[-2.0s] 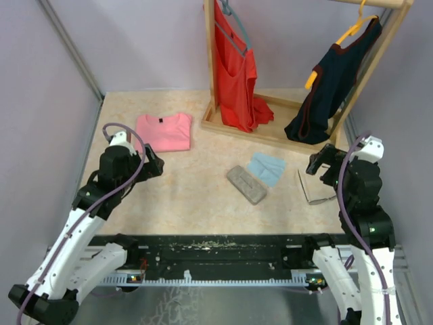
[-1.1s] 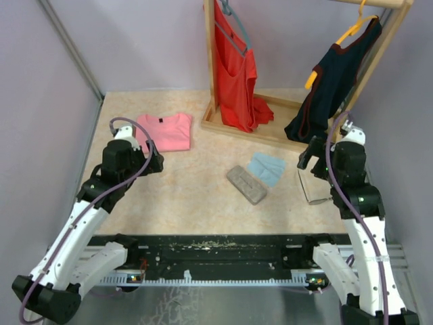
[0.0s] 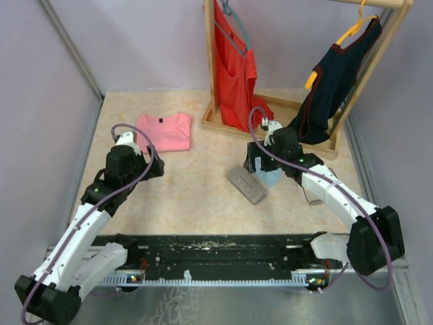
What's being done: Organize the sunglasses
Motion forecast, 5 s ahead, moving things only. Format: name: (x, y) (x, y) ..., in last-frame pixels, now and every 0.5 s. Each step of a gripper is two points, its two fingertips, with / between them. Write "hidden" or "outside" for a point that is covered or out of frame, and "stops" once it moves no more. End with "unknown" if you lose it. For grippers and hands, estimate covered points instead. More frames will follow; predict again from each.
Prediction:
grey glasses case with green lining: (247, 185) (247, 185) (247, 185) (247, 185) (247, 185) (246, 185) (238, 170) (228, 159) (218, 165) (203, 170) (188, 172)
robot's left gripper: (139, 167)/(162, 162) (139, 167)/(162, 163) (140, 168)/(162, 164) (141, 168)/(163, 164) (141, 168)/(163, 164) (141, 168)/(163, 164) (140, 167)/(162, 163) (151, 153)/(170, 161) (174, 149)/(180, 176) (177, 151)/(177, 183) (177, 151)/(177, 183)
robot's right gripper: (244, 165)/(264, 161) (236, 179)/(254, 168) (235, 186)/(250, 173) (237, 189)/(250, 177) (238, 188)/(249, 178) (238, 189)/(249, 178) (235, 184)/(246, 173) (224, 157)/(236, 145) (217, 174)/(219, 153) (202, 183)/(200, 158) (189, 184)/(187, 160)

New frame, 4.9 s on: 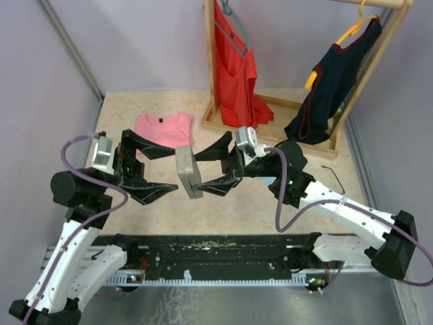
grey glasses case with green lining: (189, 172) (184, 170) (182, 170) (180, 170) (178, 169) (178, 167) (178, 151) (182, 141) (194, 140) (207, 158) (214, 165)
robot's left gripper: (177, 151)/(177, 183) (177, 151)/(177, 183) (177, 151)/(177, 183) (177, 153)/(177, 181) (177, 153)/(177, 181) (176, 152)/(177, 175) (167, 137)/(176, 155) (162, 134)/(174, 146) (153, 134)/(166, 147) (147, 139)/(163, 148) (153, 144)/(169, 148)
robot's right gripper: (191, 184)/(189, 160) (184, 181)/(183, 158) (182, 181)/(182, 157) (182, 181)/(181, 158) (180, 181)/(179, 157) (179, 179)/(179, 156) (180, 158)/(188, 139) (182, 148)/(196, 133) (196, 135)/(212, 123) (215, 164)/(225, 145) (219, 172)/(230, 151)

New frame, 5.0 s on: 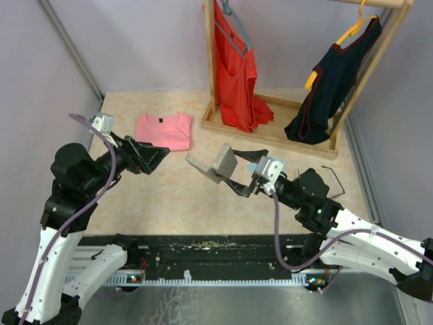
grey glasses case with green lining: (214, 165) (215, 168) (211, 177) (200, 169) (194, 165) (190, 163) (189, 163) (183, 159) (189, 167) (205, 173) (213, 177)
robot's left gripper: (153, 144)/(169, 148) (154, 145)/(169, 148) (160, 147)/(173, 150) (168, 150)/(181, 152) (171, 152)/(183, 155) (174, 157)/(182, 159) (180, 159)/(180, 159) (176, 158)/(176, 158) (179, 166)/(179, 166) (195, 176)/(195, 176) (206, 176)/(206, 176)
robot's right gripper: (218, 171)/(229, 151) (221, 173)/(232, 156) (218, 182)/(225, 161) (207, 175)/(206, 160) (200, 171)/(196, 159) (196, 169)/(192, 157) (193, 170)/(189, 158) (194, 173)/(188, 153) (210, 175)/(227, 151) (224, 205)/(245, 194) (230, 209)/(253, 203)

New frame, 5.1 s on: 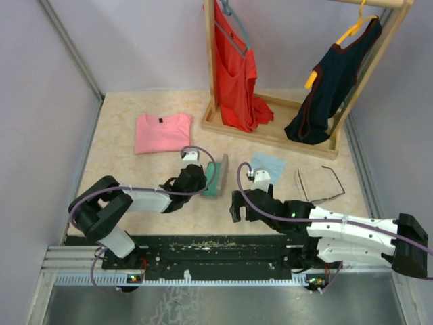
robot's left gripper: (206, 178)/(206, 178) (200, 182)/(207, 181) (195, 190)/(204, 190) (179, 185)/(193, 183) (171, 187)/(185, 186) (172, 189)/(186, 188) (172, 191)/(186, 189) (172, 194)/(185, 192) (168, 195)/(182, 193) (167, 182)/(180, 178) (173, 180)/(184, 176)
robot's right gripper: (231, 209)/(253, 204) (232, 205)/(254, 204) (233, 201)/(255, 203) (221, 181)/(241, 182) (216, 180)/(231, 178) (224, 180)/(228, 179) (220, 178)/(222, 176) (214, 176)/(217, 169) (206, 173)/(213, 159) (235, 179)/(245, 176) (229, 199)/(235, 199)

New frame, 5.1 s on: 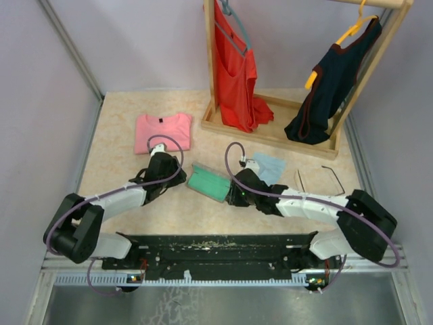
grey glasses case with green lining: (209, 182) (209, 182) (210, 182) (210, 181) (210, 181) (211, 180) (211, 176) stops
robot's left gripper: (174, 177)/(185, 174) (175, 176)/(185, 173) (177, 177)/(186, 174) (170, 181)/(179, 177) (183, 198)/(193, 196) (191, 194)/(197, 193) (193, 187)/(199, 185) (177, 184)/(190, 181) (169, 181)/(185, 179) (165, 183)/(181, 181) (165, 183)/(181, 181)
robot's right gripper: (227, 198)/(231, 198) (225, 188)/(230, 188) (224, 176)/(229, 176) (228, 178)/(234, 178) (232, 194)/(241, 191) (228, 193)/(234, 191) (227, 188)/(233, 187) (231, 181)/(244, 178) (265, 175)/(279, 176) (264, 179)/(275, 179) (265, 181)/(273, 182)

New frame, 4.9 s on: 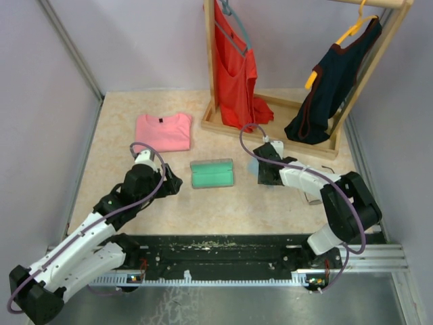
light blue cleaning cloth: (267, 169) (267, 169) (267, 170) (270, 174) (263, 186) (232, 187) (213, 186) (213, 199) (214, 202) stops
robot's left gripper: (165, 183)/(181, 181) (165, 184)/(181, 182) (165, 184)/(181, 181) (168, 187)/(185, 184) (172, 191)/(189, 189) (174, 194)/(189, 191) (170, 195)/(185, 191) (169, 197)/(184, 193) (175, 201)/(189, 198) (183, 197)/(195, 195) (183, 197)/(195, 195)
robot's right gripper: (265, 180)/(274, 181) (266, 181)/(272, 182) (272, 181)/(272, 181) (275, 180)/(275, 180) (260, 182)/(260, 182) (233, 183)/(234, 183) (213, 181)/(214, 181) (223, 218)/(227, 216) (228, 206)/(238, 203) (222, 197)/(230, 194) (223, 197)/(229, 195)

